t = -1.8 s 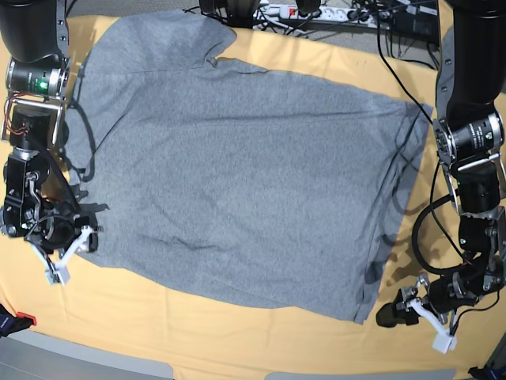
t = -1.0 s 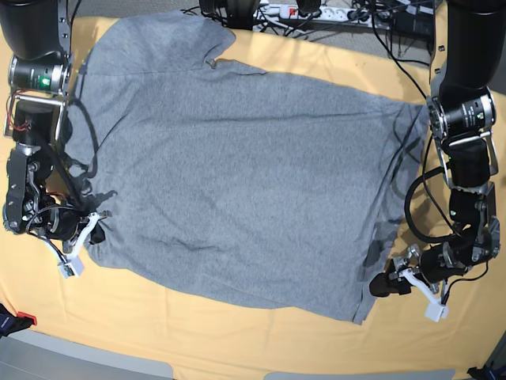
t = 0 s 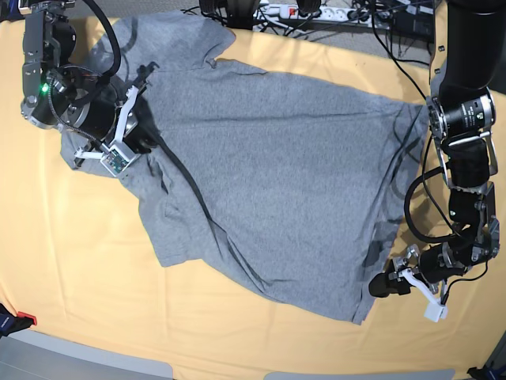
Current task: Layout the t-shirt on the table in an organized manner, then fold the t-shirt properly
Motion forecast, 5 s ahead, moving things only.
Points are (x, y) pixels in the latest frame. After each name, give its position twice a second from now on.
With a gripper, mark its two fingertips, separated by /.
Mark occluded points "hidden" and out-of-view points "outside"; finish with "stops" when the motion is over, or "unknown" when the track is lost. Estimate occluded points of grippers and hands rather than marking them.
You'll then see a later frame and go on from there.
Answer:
grey t-shirt: (244, 162) (245, 162) (246, 162) (247, 162) (241, 168) (236, 173) (234, 175) stops
robot's left gripper: (391, 287)/(374, 289) (390, 284)/(373, 286) (391, 285)/(373, 287) (390, 285)/(372, 287) (390, 282)/(373, 284) (389, 280)/(372, 282) (389, 280)/(372, 282) (389, 280)/(372, 282) (389, 280)/(372, 282) (393, 280)/(375, 282) (398, 281)/(398, 281)
robot's right gripper: (162, 144)/(158, 150) (167, 180)/(144, 201) (169, 234)/(151, 238) (174, 242)/(164, 243) (153, 284)/(152, 284) (117, 319)/(115, 319) (110, 334)/(109, 334) (100, 343)/(98, 343) (111, 365)/(109, 365) (97, 360)/(69, 355) (97, 353)/(93, 353)

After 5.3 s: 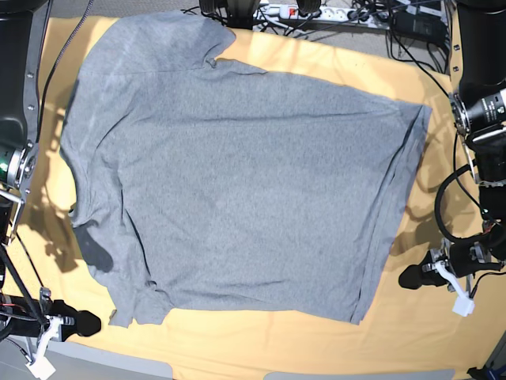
grey t-shirt: (232, 177) (232, 177) (232, 177) (232, 177) (232, 177) (232, 177) (232, 177) (232, 177) (232, 177) (232, 177) (222, 174)
robot's left gripper: (404, 281)/(403, 281) (399, 270)/(399, 270) (393, 268)/(393, 268) (390, 248)/(390, 248) (389, 242)/(389, 242) (390, 239)/(390, 239) (390, 239)/(390, 239) (403, 238)/(403, 238) (409, 227)/(409, 226) stops
robot's right gripper: (102, 331)/(100, 331) (104, 308)/(103, 307) (91, 283)/(90, 284) (110, 200)/(110, 201) (111, 172)/(110, 173) (50, 193)/(49, 194) (57, 189)/(56, 190) (76, 143)/(75, 143) (65, 132)/(48, 130) (80, 146)/(70, 146) (52, 147)/(51, 147)

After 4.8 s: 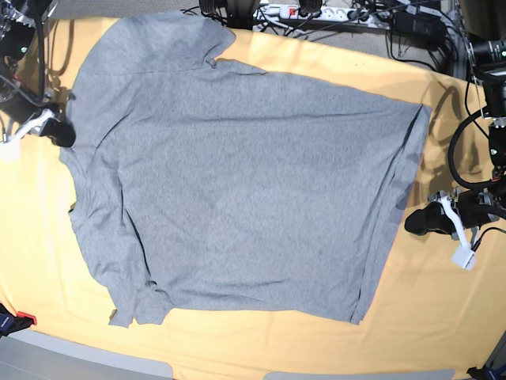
grey t-shirt: (232, 177) (206, 169) (203, 168) (203, 168) (203, 168) (203, 168) (212, 166) (225, 160) (232, 150) stops
robot's left gripper: (409, 227)/(409, 227) (411, 227)/(411, 227) (401, 219)/(401, 219) (425, 169)/(425, 169) (412, 116)/(395, 109) (382, 107)/(367, 98) (412, 117)/(411, 116) (428, 87)/(427, 86) (449, 85)/(435, 82) (449, 88)/(433, 84) (450, 101)/(435, 97)
robot's right gripper: (71, 148)/(70, 148) (18, 122)/(16, 122) (26, 119)/(19, 119) (26, 122)/(19, 122) (26, 122)/(19, 122) (26, 122)/(19, 122) (24, 112)/(17, 111) (24, 112)/(16, 112) (23, 112)/(16, 112) (33, 94)/(26, 94) (50, 55)/(43, 54)

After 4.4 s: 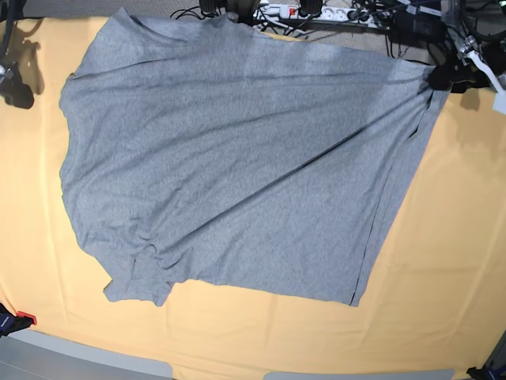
robot's left gripper: (449, 88)/(433, 83) (450, 96)/(434, 92) (452, 109)/(436, 104) (451, 107)/(435, 102) (451, 107)/(435, 102) (450, 107)/(436, 102) (441, 107)/(441, 107) (430, 111)/(430, 111) (444, 91)/(444, 91) (467, 90)/(443, 87) (431, 85)/(411, 81)
robot's right gripper: (28, 107)/(21, 107) (50, 58)/(43, 57) (70, 51)/(64, 51) (85, 39)/(78, 39) (103, 30)/(96, 32) (115, 26)/(114, 27) (102, 33)/(100, 34) (68, 33)/(67, 34) stops

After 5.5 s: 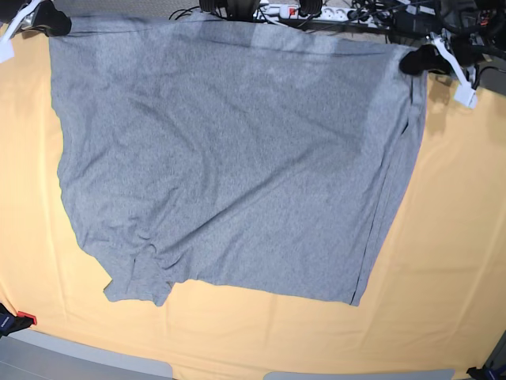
grey t-shirt: (226, 147) (227, 149) (227, 152) (228, 155) (228, 147) (228, 148) (228, 149) (227, 151) (222, 160) (219, 165) (218, 167)
robot's left gripper: (406, 63)/(405, 62) (419, 90)/(417, 89) (417, 91)/(416, 90) (426, 100)/(424, 99) (441, 69)/(439, 68) (452, 50)/(451, 49) (456, 88)/(454, 86) (438, 111)/(437, 110) (408, 132)/(406, 130) (407, 154)/(405, 153) (413, 157)/(411, 156)
robot's right gripper: (66, 34)/(64, 35) (66, 35)/(65, 36) (39, 47)/(38, 48) (39, 63)/(37, 64) (42, 44)/(40, 45) (44, 21)/(43, 22) (43, 37)/(41, 38) (39, 66)/(37, 67) (37, 82)/(35, 83) (62, 100)/(60, 101) (49, 108)/(47, 109)

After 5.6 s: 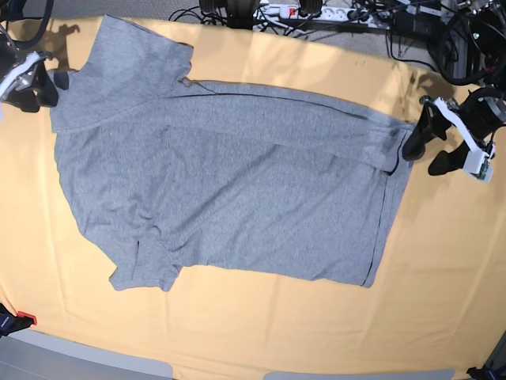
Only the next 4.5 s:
robot's left gripper: (430, 166)/(406, 151) (433, 166)/(408, 151) (434, 166)/(409, 152) (434, 166)/(409, 152) (434, 166)/(409, 152) (431, 166)/(407, 152) (431, 166)/(407, 152) (431, 165)/(407, 152) (432, 165)/(408, 151) (439, 167)/(423, 157)
robot's right gripper: (56, 105)/(39, 112) (79, 62)/(64, 67) (105, 53)/(95, 54) (128, 54)/(127, 54) (95, 81)/(93, 82) (110, 127)/(108, 128) (122, 168)/(121, 169) (112, 193)/(111, 194) (95, 192)/(88, 193) (89, 197)/(78, 199)

